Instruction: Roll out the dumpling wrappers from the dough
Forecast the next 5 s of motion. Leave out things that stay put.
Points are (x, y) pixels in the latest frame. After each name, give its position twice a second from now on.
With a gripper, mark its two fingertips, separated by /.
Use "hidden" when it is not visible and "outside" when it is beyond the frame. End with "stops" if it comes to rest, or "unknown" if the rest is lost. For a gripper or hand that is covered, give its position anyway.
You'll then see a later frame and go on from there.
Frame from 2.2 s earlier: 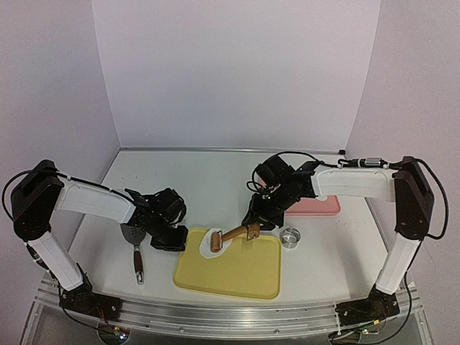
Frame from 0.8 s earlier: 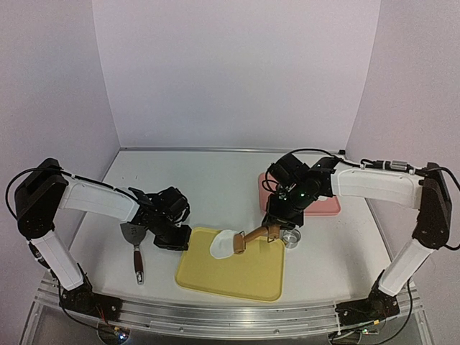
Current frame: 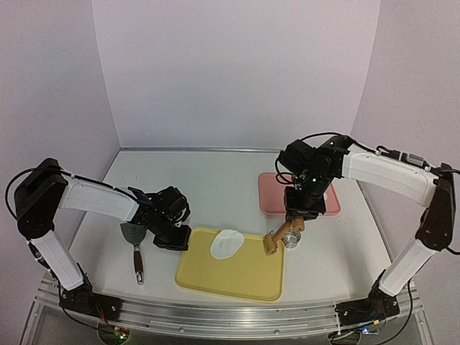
wooden double-ended roller: (285, 231) (262, 214) (253, 212) (250, 214) (248, 216) (248, 218) (244, 222) (232, 225) (221, 229) (221, 222) (225, 226)
flat white dough: (227, 244) (229, 243) (228, 244) (228, 245) (227, 245) (227, 246) (227, 246) (222, 246) (219, 247) stops
right gripper: (290, 221)/(302, 224) (267, 206)/(280, 209) (257, 204)/(270, 207) (255, 206)/(268, 208) (253, 207)/(266, 210) (252, 210)/(265, 213) (249, 214)/(262, 216) (238, 216)/(251, 219) (227, 220)/(240, 223) (228, 214)/(241, 217) (232, 217)/(245, 220)

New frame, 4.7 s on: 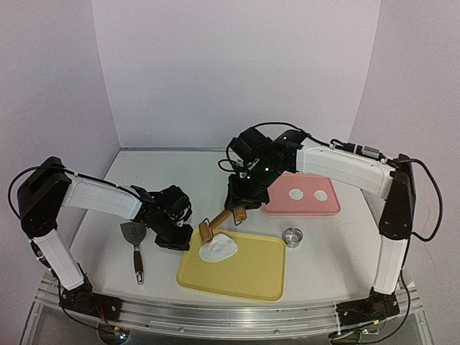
wooden double-ended roller: (223, 218) (226, 230) (224, 236) (234, 236) (250, 234) (265, 232) (274, 230) (267, 230) (252, 233) (249, 233) (247, 233)
right gripper: (231, 210)/(243, 213) (232, 220)/(245, 224) (231, 227)/(243, 231) (242, 227)/(254, 231) (259, 225)/(270, 229) (275, 225)/(286, 229) (282, 221)/(294, 225) (273, 220)/(286, 223) (257, 222)/(270, 226) (255, 223)/(267, 226) (253, 223)/(266, 226)

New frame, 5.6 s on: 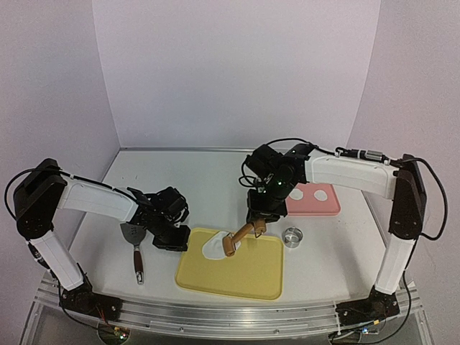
wooden double-ended roller: (244, 232) (223, 232) (236, 231) (231, 230) (226, 229) (243, 228) (235, 228) (222, 229) (244, 228) (274, 215) (306, 195)
flat white dough: (221, 245) (216, 244) (218, 244) (216, 243) stops
left gripper: (187, 250)/(188, 245) (186, 250)/(188, 245) (186, 251)/(188, 246) (186, 251)/(187, 246) (185, 251)/(187, 246) (185, 251)/(187, 246) (185, 251)/(186, 246) (185, 251)/(186, 246) (185, 251)/(186, 246) (188, 242)/(192, 238) (195, 222)/(203, 220)
right gripper: (252, 223)/(264, 226) (229, 223)/(241, 226) (243, 222)/(255, 226) (239, 220)/(251, 224) (234, 220)/(246, 224) (251, 219)/(263, 223) (242, 219)/(254, 223) (229, 220)/(242, 224) (251, 220)/(263, 224) (282, 207)/(295, 212) (315, 188)/(327, 192)

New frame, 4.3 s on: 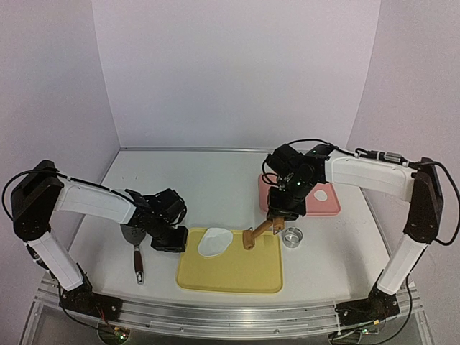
wooden double-ended roller: (264, 228) (288, 199) (341, 205) (338, 230) (333, 239) (338, 254) (339, 257) stops
metal ring cutter: (292, 237) (292, 237) (292, 237) (292, 237) (292, 237) (292, 237) (292, 237) (292, 237) (292, 237) (291, 236) (272, 234)
left gripper: (185, 251)/(186, 246) (193, 231)/(200, 229) (192, 209)/(201, 206) (186, 209)/(195, 207) (186, 209)/(195, 206) (187, 208)/(196, 206) (188, 212)/(198, 210) stops
right gripper: (271, 219)/(283, 224) (297, 192)/(311, 196) (349, 198)/(359, 203) (349, 225)/(357, 232) (344, 241)/(352, 251) (353, 245)/(370, 268) (341, 217)/(361, 231) (307, 227)/(322, 231) (297, 235)/(306, 236) (296, 235)/(300, 236) (278, 231)/(281, 233)

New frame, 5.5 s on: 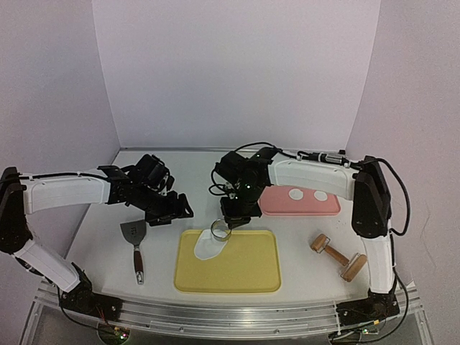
metal ring cutter: (221, 230) (213, 234) (211, 237) (209, 240) stops
left gripper: (184, 218)/(193, 216) (187, 221)/(195, 220) (189, 223)/(196, 222) (191, 225)/(198, 224) (193, 226)/(200, 225) (197, 231)/(203, 230) (198, 238)/(203, 237) (199, 241)/(204, 239) stops
right gripper: (228, 227)/(231, 228) (220, 231)/(223, 231) (217, 234)/(221, 235) (216, 237)/(219, 237) stops

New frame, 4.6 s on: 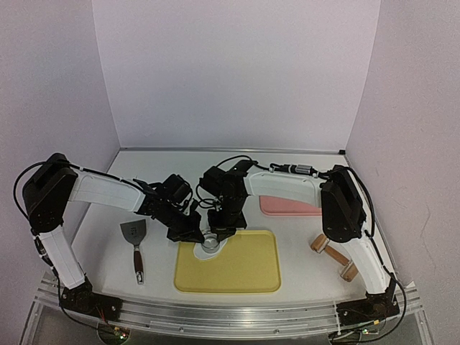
left gripper: (201, 243)/(205, 241) (201, 243)/(205, 241) (201, 243)/(205, 241) (201, 243)/(205, 240) (202, 242)/(206, 240) (203, 232)/(208, 229) (196, 229)/(202, 227) (182, 238)/(188, 236) (177, 245)/(182, 243) (184, 237)/(190, 235) (192, 228)/(198, 226)
right gripper: (216, 239)/(220, 241) (216, 240)/(220, 241) (216, 240)/(220, 241) (217, 241)/(222, 241) (218, 241)/(224, 241) (214, 239)/(227, 240) (228, 221)/(245, 223) (228, 230)/(243, 231) (223, 237)/(236, 238) (223, 238)/(233, 238) (222, 237)/(231, 238)

